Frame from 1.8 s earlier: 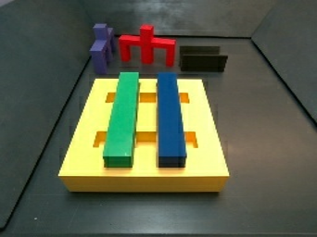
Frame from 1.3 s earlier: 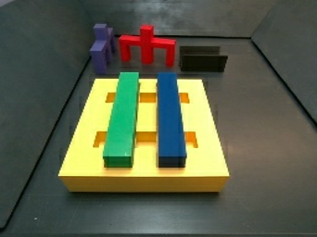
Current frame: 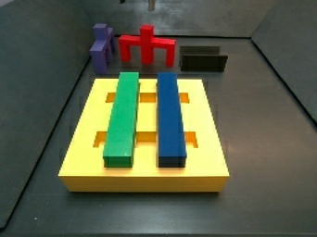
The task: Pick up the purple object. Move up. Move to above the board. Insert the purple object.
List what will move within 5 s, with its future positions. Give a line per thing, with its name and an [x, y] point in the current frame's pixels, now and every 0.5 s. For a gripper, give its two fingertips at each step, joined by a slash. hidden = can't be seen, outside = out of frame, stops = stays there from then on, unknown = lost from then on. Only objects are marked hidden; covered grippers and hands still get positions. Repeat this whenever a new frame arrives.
purple three-legged block: [103, 47] [103, 47] [103, 47] [103, 47] [103, 47] [103, 47] [103, 47] [102, 47] [102, 46] [102, 41] [101, 33]
robot gripper: [152, 10]/[122, 3] [137, 19]/[115, 7] [121, 25]/[108, 13] [105, 32]/[103, 18] [93, 36]/[100, 22] [95, 39]/[102, 25] [96, 41]/[103, 27] [96, 40]/[102, 29] [97, 37]/[101, 29] [97, 30]/[101, 24] [96, 22]/[100, 16]

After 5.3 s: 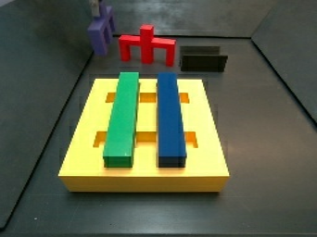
purple three-legged block: [101, 28] hidden hidden hidden hidden [158, 0] [151, 0] [149, 1] [148, 17] [157, 68] [149, 88]
robot gripper: [96, 16]/[100, 10] outside outside outside outside outside outside outside outside [177, 61]/[142, 62] [167, 76]/[133, 77]

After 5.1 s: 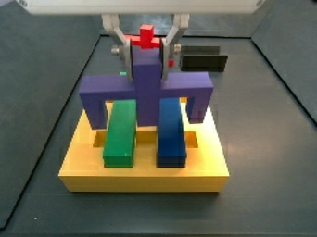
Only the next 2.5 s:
purple three-legged block: [147, 91] [146, 99] [146, 108] [144, 114] [145, 120] [147, 125]
robot gripper: [164, 79]/[131, 81] [163, 89]/[131, 90] [162, 100]/[131, 100] [161, 107]/[130, 107] [161, 114]/[131, 113] [162, 120]/[133, 119]

